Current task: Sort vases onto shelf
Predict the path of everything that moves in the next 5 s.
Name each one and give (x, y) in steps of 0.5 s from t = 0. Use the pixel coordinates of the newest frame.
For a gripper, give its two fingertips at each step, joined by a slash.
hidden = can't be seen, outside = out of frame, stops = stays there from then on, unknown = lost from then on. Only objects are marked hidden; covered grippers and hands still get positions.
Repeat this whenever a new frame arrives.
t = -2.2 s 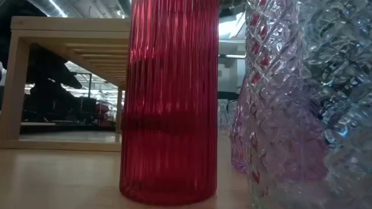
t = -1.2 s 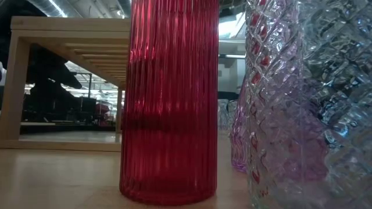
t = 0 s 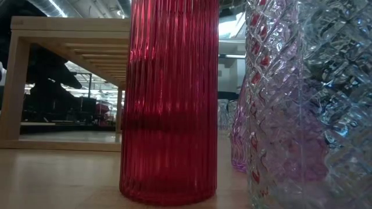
left gripper: (81, 88)/(80, 105) (81, 88)/(80, 105) (91, 78)/(84, 94) (90, 78)/(76, 88) outside outside outside outside outside outside outside

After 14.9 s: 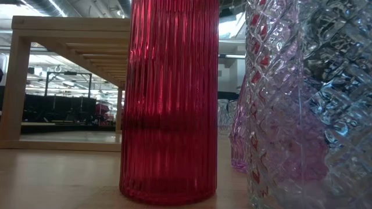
small red glass vase: hidden hidden hidden hidden hidden (223, 72) (213, 34) hidden hidden hidden hidden
right gripper: outside outside outside outside outside (219, 65)/(223, 70) (209, 26)/(214, 30) outside outside outside outside

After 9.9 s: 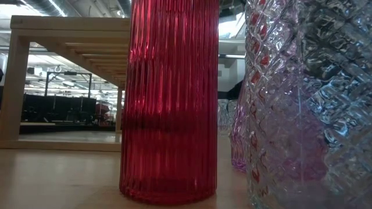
small clear glass vase: (234, 118) (234, 102) (237, 61) (229, 24) hidden hidden hidden hidden hidden hidden hidden
right gripper: (227, 96)/(239, 101) (228, 80)/(238, 84) (231, 37)/(240, 44) (223, 4)/(232, 10) outside outside outside outside outside (201, 20)/(213, 42) (229, 26)/(225, 67)

